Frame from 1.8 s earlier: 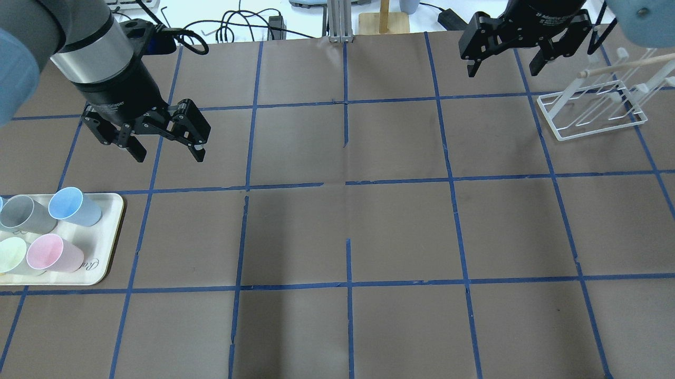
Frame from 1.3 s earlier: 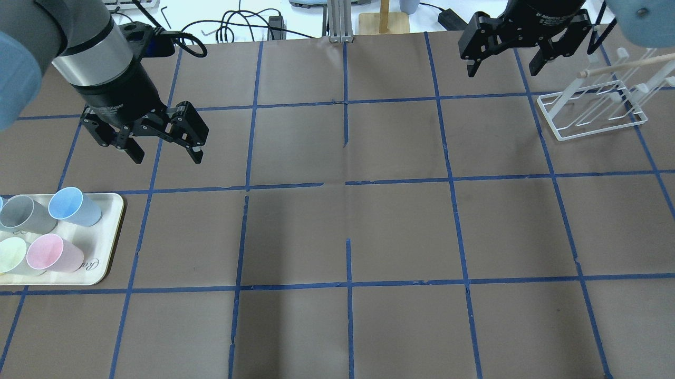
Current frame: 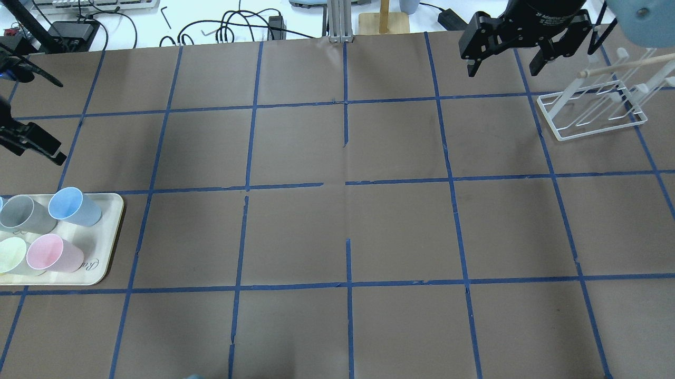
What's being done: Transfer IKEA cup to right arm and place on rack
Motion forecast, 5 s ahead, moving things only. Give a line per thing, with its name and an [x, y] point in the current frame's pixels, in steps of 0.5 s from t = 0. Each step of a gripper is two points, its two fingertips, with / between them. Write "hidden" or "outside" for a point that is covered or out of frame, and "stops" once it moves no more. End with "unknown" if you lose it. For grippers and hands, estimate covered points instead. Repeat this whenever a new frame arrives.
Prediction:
light blue cup: [75, 206] [75, 206] [75, 206] [75, 206] [75, 206] [75, 206] [75, 197] [72, 164] [147, 127] [214, 124] [305, 131]
robot's left gripper: [14, 153]/[53, 162] [6, 173]/[37, 190] [22, 179]/[49, 196] [34, 185]/[57, 202] [42, 192]/[62, 207] [54, 199]/[60, 204] [53, 191]/[54, 191] [58, 147]/[59, 147] [129, 120]/[130, 120] [209, 127]/[210, 127] [282, 135]/[283, 135]
robot's right gripper: [472, 72]/[529, 71] [472, 72]/[529, 71] [472, 72]/[529, 71] [472, 72]/[529, 71] [472, 72]/[529, 71] [470, 72]/[527, 72] [470, 72]/[527, 72] [470, 73]/[527, 72] [472, 72]/[529, 71] [485, 72]/[541, 68] [511, 71]/[564, 62]

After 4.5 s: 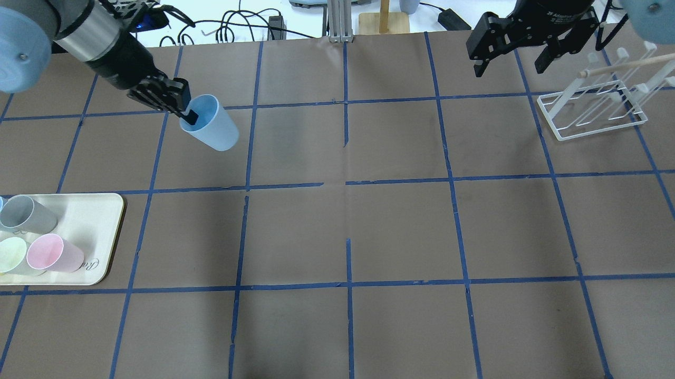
light blue cup: [210, 123] [300, 131] [344, 122] [380, 116] [385, 121] [382, 112] [379, 105] [379, 103] [381, 105] stops
robot's left gripper: [205, 126]/[206, 126] [278, 135]/[279, 135] [339, 124]/[340, 123] [365, 134]/[365, 133] [369, 140]/[369, 138] [370, 131]/[369, 130] [368, 124]/[368, 123] [369, 122]/[369, 121] [372, 126]/[371, 125] stops
robot's right gripper: [484, 72]/[540, 68] [510, 71]/[563, 62] [537, 68]/[583, 51] [515, 56]/[544, 39] [482, 27]/[494, 2] [477, 89]/[468, 40] [462, 108]/[448, 46] [446, 119]/[433, 56] [427, 113]/[416, 50] [408, 117]/[398, 57] [405, 128]/[395, 69]

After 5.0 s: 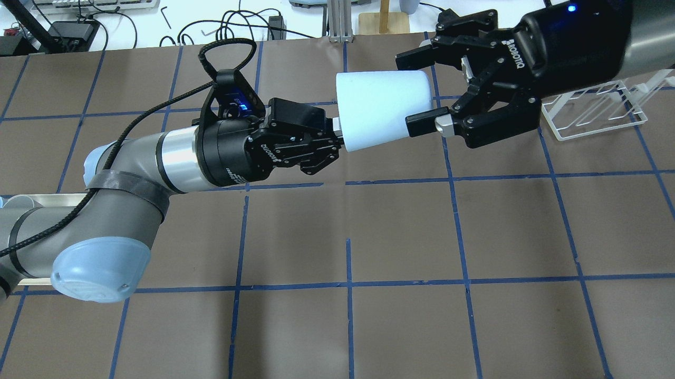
light blue cup: [383, 108] [382, 105] [382, 105] [392, 103] [417, 101] [487, 100] [548, 101] [582, 98] [612, 94] [629, 93] [622, 96]
robot's left gripper: [374, 129]/[374, 128] [374, 129]/[374, 128] [376, 135]/[374, 124] [367, 151]/[354, 106] [348, 162]/[343, 118] [302, 175]/[316, 137] [224, 176]/[260, 152] [138, 184]/[191, 176] [117, 184]/[175, 182] [120, 189]/[177, 187] [120, 189]/[178, 187]
robot's right gripper: [405, 128]/[395, 70] [396, 122]/[389, 79] [395, 122]/[389, 80] [397, 123]/[390, 81] [428, 116]/[421, 76] [497, 113]/[491, 78] [573, 108]/[573, 79] [639, 98]/[643, 70] [640, 97]/[646, 69] [637, 96]/[643, 69] [626, 100]/[632, 73]

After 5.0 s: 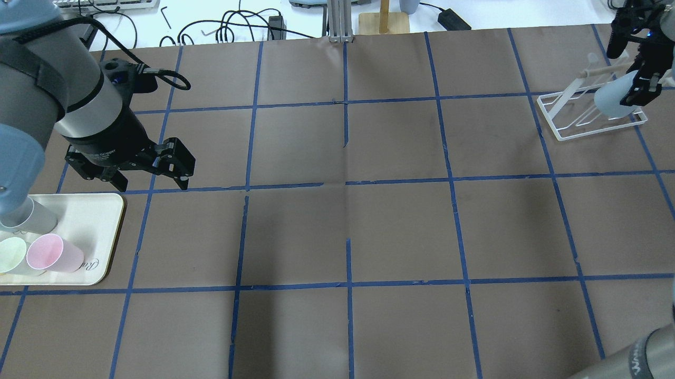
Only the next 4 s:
light blue cup: [621, 96] [605, 108] stops
robot's left gripper: [120, 189]/[178, 187] [120, 188]/[178, 186] [120, 188]/[178, 186] [135, 188]/[191, 185] stops
robot's right gripper: [626, 100]/[631, 74] [617, 104]/[624, 69] [597, 91]/[611, 55] [503, 88]/[538, 59] [467, 110]/[519, 102] [465, 103]/[520, 100] [468, 97]/[522, 95] [463, 97]/[517, 96] [462, 97]/[516, 97]

